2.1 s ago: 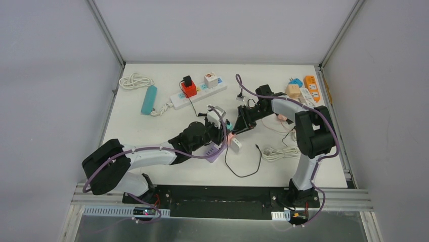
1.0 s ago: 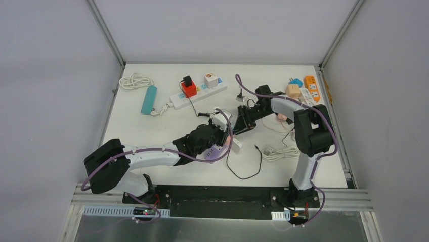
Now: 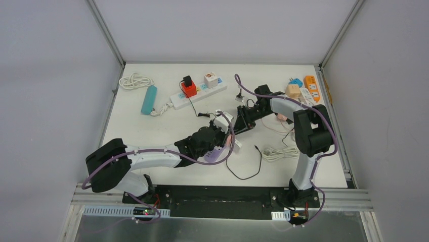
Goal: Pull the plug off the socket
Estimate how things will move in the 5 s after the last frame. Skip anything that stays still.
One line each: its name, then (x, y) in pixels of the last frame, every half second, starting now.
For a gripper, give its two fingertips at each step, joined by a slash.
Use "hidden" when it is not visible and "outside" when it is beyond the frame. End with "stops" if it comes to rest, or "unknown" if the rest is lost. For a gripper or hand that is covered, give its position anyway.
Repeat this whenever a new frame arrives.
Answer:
teal plug with black cable: hidden hidden hidden hidden hidden hidden (226, 126) hidden (228, 125) (239, 129) (236, 130)
purple power strip: (219, 148) (219, 149) (219, 149) hidden hidden (221, 150) (220, 150) (220, 149) (217, 145) (214, 137) hidden
robot's left gripper: (227, 126)/(230, 129) (228, 127)/(231, 130) (226, 124)/(230, 127) (227, 125)/(231, 128) (231, 128)/(234, 131) (227, 126)/(231, 129) (225, 125)/(229, 127) (228, 125)/(232, 128) (227, 124)/(231, 126) (238, 126)/(241, 129) (236, 127)/(239, 131)

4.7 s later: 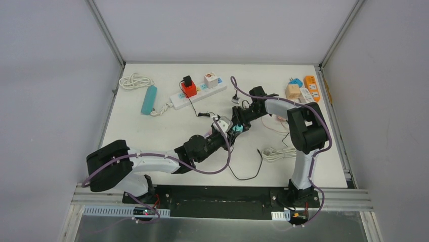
teal plug with black cable: (237, 129) (235, 132) (221, 122) hidden hidden hidden (133, 124) (133, 128) stops
robot's left gripper: (236, 126)/(240, 129) (234, 128)/(237, 132) (219, 119)/(222, 123) (192, 101)/(197, 104) (157, 95)/(162, 97) (140, 111)/(145, 112) (130, 118)/(135, 118) (127, 128)/(132, 128) (116, 122)/(135, 119) (125, 120)/(145, 116) (159, 110)/(174, 109)
robot's right gripper: (227, 133)/(231, 134) (233, 125)/(236, 124) (242, 126)/(244, 122) (245, 125)/(248, 119) (247, 122)/(251, 116) (247, 124)/(251, 118) (244, 127)/(247, 121) (243, 130)/(245, 124) (243, 132)/(246, 125) stops

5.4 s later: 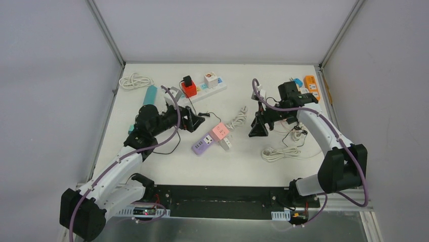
purple power strip: (209, 139) (209, 139) (209, 139) (209, 139) (209, 139) (209, 139) (209, 139) (209, 139) (211, 141) (222, 145) (227, 149)
pink cube socket: (219, 132) (219, 132) (219, 132) (219, 132) (219, 132) (219, 132) (219, 132) (218, 132) (218, 132) (227, 135) (232, 138)
white plug adapter: (226, 144) (226, 144) (226, 144) (226, 144) (226, 144) (226, 144) (226, 144) (226, 144) (227, 141) (238, 140) (244, 141)
robot's left gripper: (191, 108)/(204, 116) (189, 113)/(205, 122) (186, 112)/(202, 121) (183, 117)/(201, 124) (186, 119)/(205, 127) (188, 120)/(205, 129) (196, 123)/(210, 136) (194, 125)/(208, 139) (195, 125)/(209, 138) (207, 128)/(217, 147) (223, 127)/(227, 146)
robot's right gripper: (249, 135)/(251, 126) (250, 135)/(252, 126) (247, 133)/(249, 124) (244, 133)/(246, 124) (237, 135)/(241, 126) (229, 137)/(234, 129) (231, 147)/(235, 139) (225, 146)/(229, 139) (229, 143)/(231, 141) (242, 140)/(243, 137) (250, 143)/(250, 140)

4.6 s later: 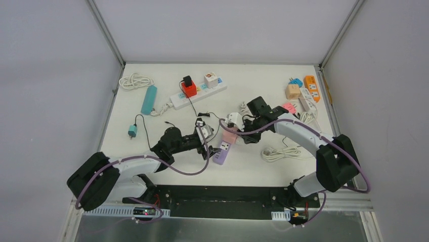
purple power strip: (225, 146) (228, 150) stops
robot's left gripper: (214, 128)/(222, 147) (225, 126)/(229, 145) (231, 123)/(233, 143) (236, 130)/(235, 146) (237, 132)/(236, 144) (233, 132)/(233, 144) stops
robot's right gripper: (245, 142)/(246, 139) (249, 143)/(249, 141) (249, 145)/(248, 142) (249, 144)/(248, 142) (248, 146)/(248, 140) (248, 147)/(248, 133) (247, 151)/(246, 138) (247, 145)/(247, 142) stops

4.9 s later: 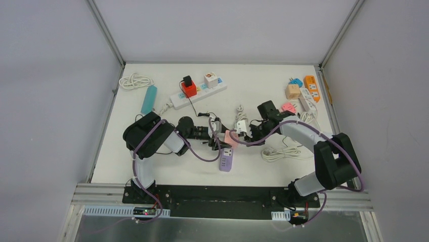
white plug adapter: (243, 142) (245, 142) (244, 142) (246, 142) (245, 142) (246, 142) (246, 143) (252, 144) (258, 145) stops
robot's left gripper: (233, 132)/(233, 144) (234, 133)/(234, 145) (233, 133)/(233, 145) (234, 133)/(234, 145) (234, 134)/(234, 146) (234, 134)/(234, 146) (234, 134)/(233, 146) (234, 134)/(233, 146) (233, 133)/(234, 145) (232, 127)/(234, 145) (226, 122)/(231, 139)
robot's right gripper: (246, 145)/(246, 143) (249, 145)/(249, 143) (248, 146)/(247, 143) (251, 144)/(250, 142) (250, 146)/(249, 143) (251, 145)/(250, 143) (252, 146)/(251, 143) (259, 150)/(258, 147) (265, 146)/(264, 143) stops

